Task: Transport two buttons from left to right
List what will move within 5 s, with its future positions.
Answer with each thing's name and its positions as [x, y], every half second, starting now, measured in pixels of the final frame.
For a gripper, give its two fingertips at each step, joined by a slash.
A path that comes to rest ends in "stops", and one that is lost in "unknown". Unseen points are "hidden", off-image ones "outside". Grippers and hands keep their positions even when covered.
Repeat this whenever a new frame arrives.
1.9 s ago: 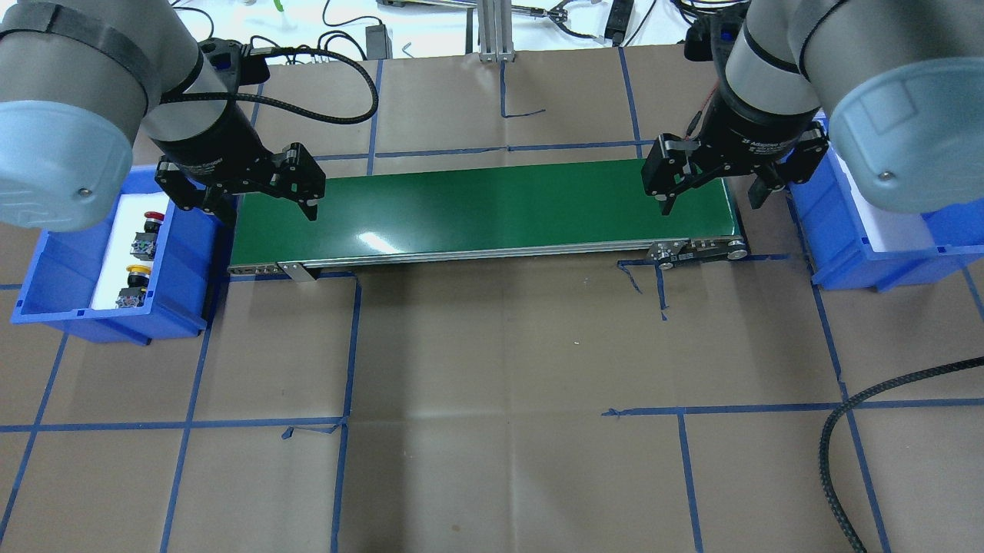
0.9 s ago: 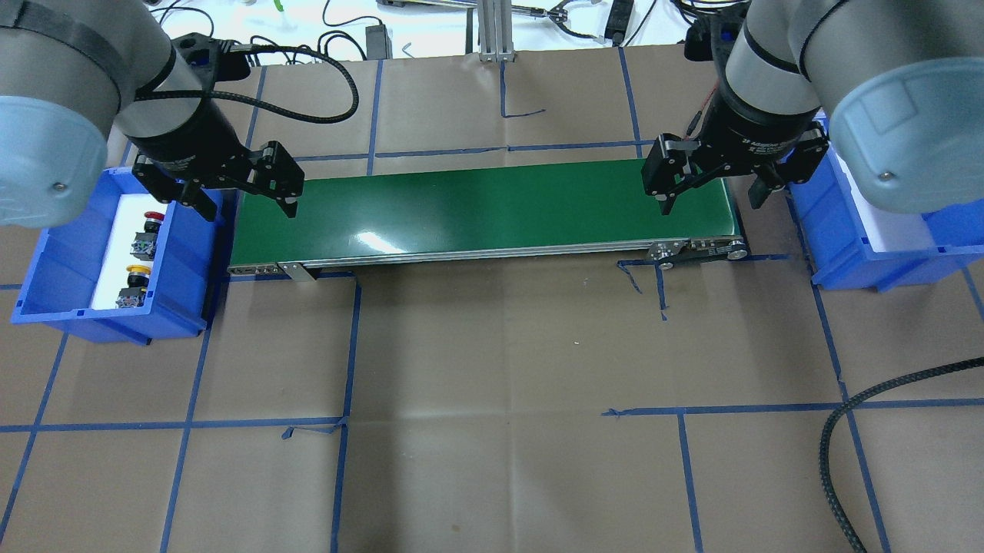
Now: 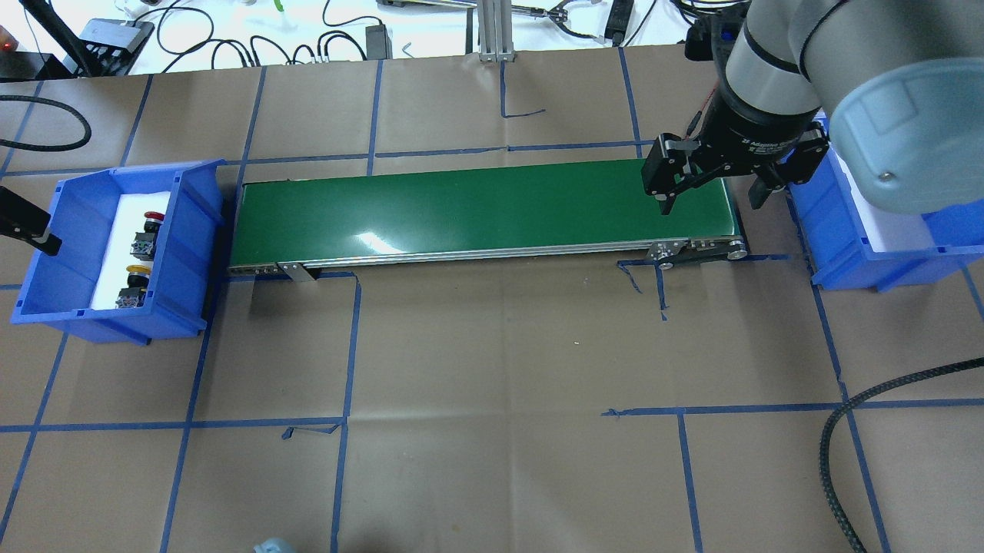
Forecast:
yellow-capped push button: [134, 286] [134, 286] [134, 286] [134, 286] [134, 286] [134, 286] [125, 279] [115, 272] [113, 252] [124, 194] [201, 174]
robot's left gripper: outside/[59, 244] outside/[50, 258] [39, 288]/[100, 286] [72, 290]/[128, 287] [93, 287]/[146, 285] [105, 293]/[157, 291] [120, 299]/[156, 297] [113, 285]/[136, 284] [54, 235]/[79, 234] [69, 192]/[96, 192] [202, 179]/[228, 179]

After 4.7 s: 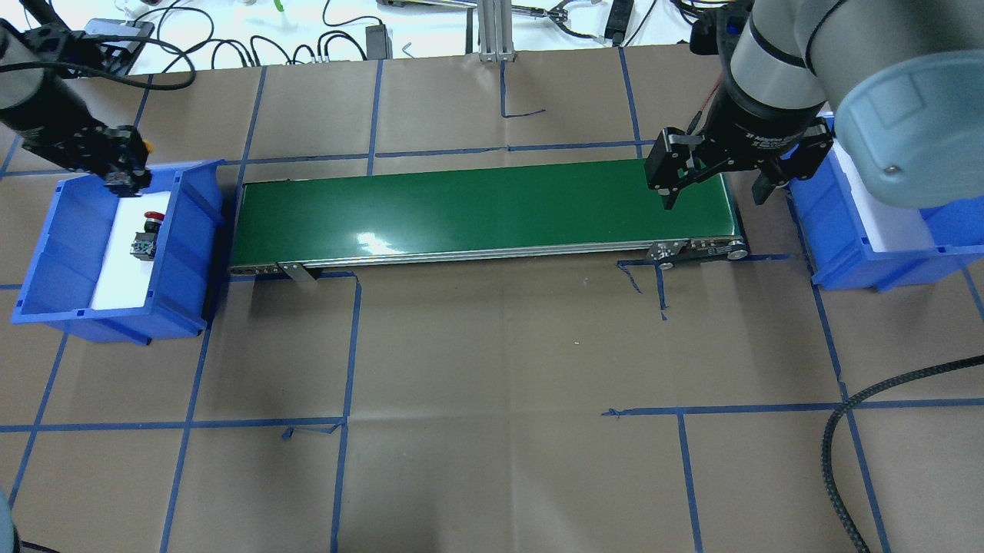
yellow-capped push button: [129, 167] [252, 180] [302, 195] [313, 208] [321, 212] [331, 215] [345, 214] [358, 214] [366, 214] [380, 212] [399, 212]
robot's left gripper: [132, 178]/[158, 178] [243, 188]/[270, 186] [295, 206]/[319, 206] [305, 224]/[328, 223] [298, 219]/[327, 217] [263, 179]/[321, 175] [228, 139]/[293, 134] [151, 133]/[216, 131] [63, 157]/[124, 157] [23, 178]/[81, 178] [39, 192]/[95, 192]

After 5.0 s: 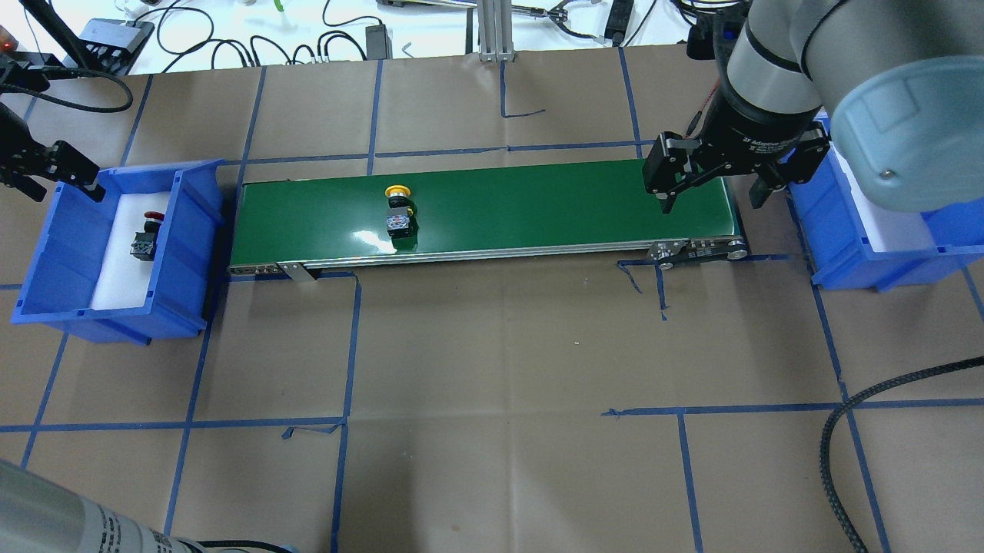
yellow-capped push button: [400, 212] [411, 210] [426, 209] [440, 209] [453, 208] [467, 207] [481, 206] [492, 205] [508, 204] [522, 203] [531, 203]
red-capped push button: [148, 237] [148, 237] [148, 237] [148, 237] [148, 237] [146, 235] [134, 226] [99, 205] [59, 180] [130, 165] [182, 164]
robot's left gripper: [41, 192]/[96, 193] [73, 215]/[127, 216] [101, 228]/[153, 230] [117, 226]/[168, 228] [125, 230]/[174, 232] [132, 231]/[165, 232] [128, 220]/[150, 221] [80, 193]/[105, 193] [47, 171]/[75, 172] [127, 157]/[156, 156] [218, 159]/[247, 158]

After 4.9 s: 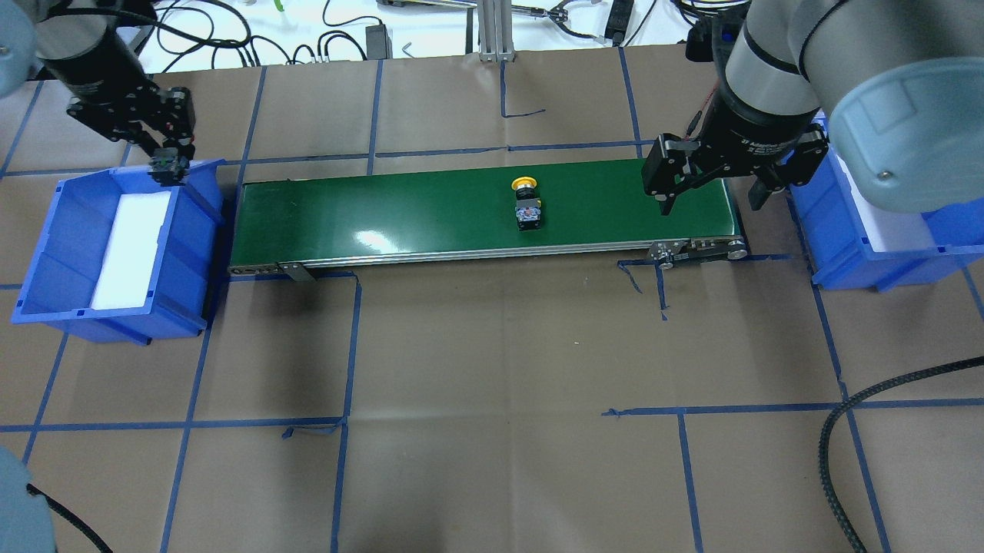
yellow-capped push button: [527, 203] [543, 202] [560, 201] [576, 200] [592, 199] [607, 198] [622, 197] [636, 195] [651, 189] [666, 181] [681, 174]
red-capped push button: [171, 160] [215, 176] [259, 193] [299, 208] [313, 209] [328, 210] [342, 210] [356, 209] [370, 208] [385, 207] [399, 206]
robot's left gripper: [203, 154]/[232, 153] [245, 182]/[272, 180] [271, 202]/[296, 201] [288, 206]/[312, 205] [273, 192]/[320, 189] [242, 181]/[304, 177] [230, 204]/[302, 198] [230, 226]/[304, 219] stops
robot's right gripper: [667, 206]/[750, 202] [667, 207]/[749, 203] [666, 207]/[749, 203] [666, 207]/[749, 203] [665, 205]/[747, 201] [640, 168]/[712, 168] [626, 153]/[690, 155] [616, 166]/[674, 169] [632, 184]/[684, 188] [640, 197]/[676, 199] [667, 175]/[692, 175]

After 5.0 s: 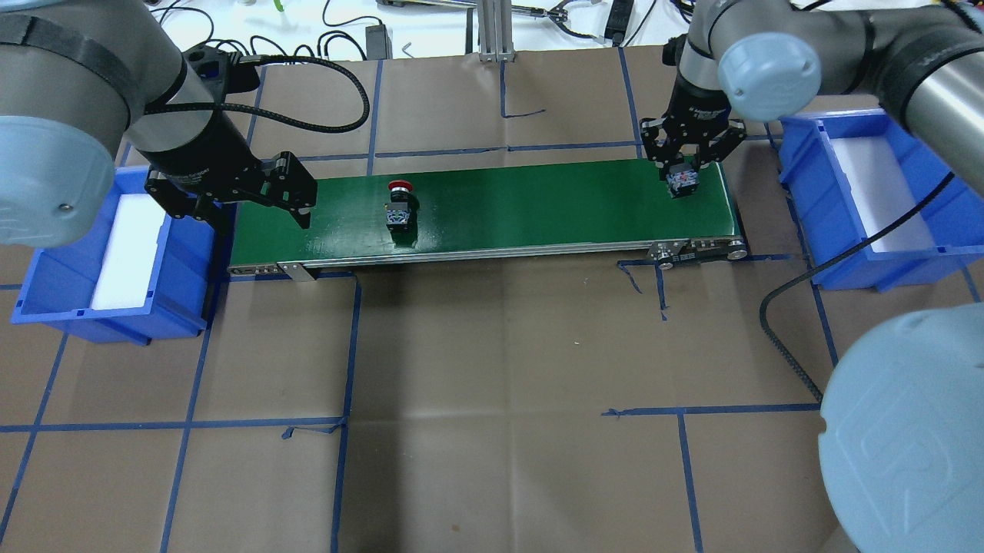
yellow-capped push button: [681, 174] [779, 173] [878, 172] [923, 184] [894, 212] [876, 229] stops
red-capped push button: [400, 206] [413, 205] [427, 205] [441, 204] [454, 203] [465, 202] [476, 201] [491, 201] [507, 199] [520, 198] [533, 197]
robot's right gripper: [670, 172]/[696, 173] [824, 115]/[854, 115] [944, 140]/[972, 138] [894, 201]/[920, 200] [870, 228]/[895, 229] [862, 235]/[886, 236] [864, 219]/[907, 221] [888, 142]/[954, 141] [851, 128]/[918, 124] [724, 131]/[790, 125] [629, 146]/[695, 144]

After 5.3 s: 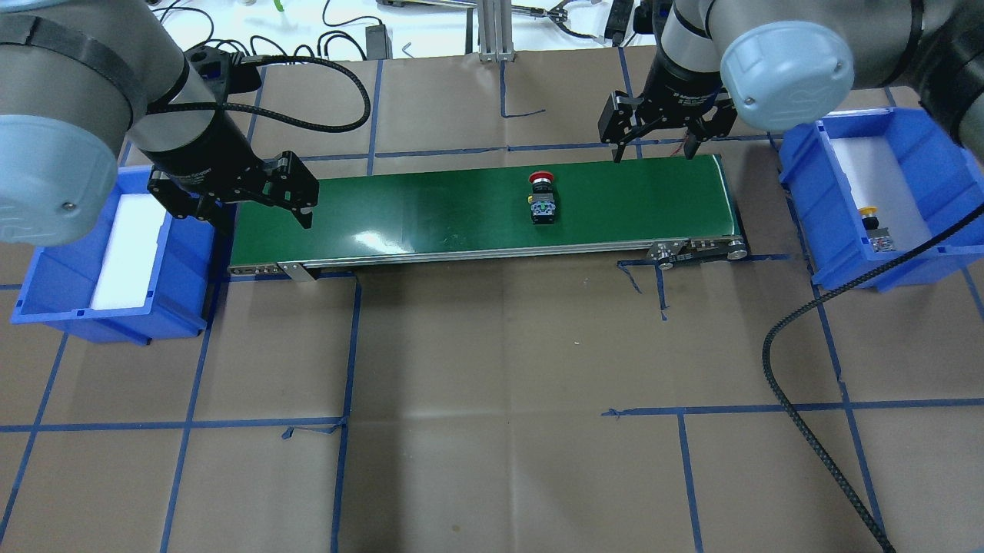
red-capped push button: [541, 197] [553, 196] [570, 195] [582, 195] [596, 194] [610, 194] [640, 179] [682, 152] [746, 144] [815, 140] [885, 135]
robot's right gripper: [621, 155]/[687, 153] [617, 165]/[682, 163] [613, 165]/[677, 164] [606, 167]/[667, 168] [593, 175]/[650, 177] [589, 184]/[642, 185] [601, 194]/[635, 194] [654, 156]/[681, 154] [830, 101]/[861, 97] [907, 107]/[936, 102] [870, 132]/[894, 127]

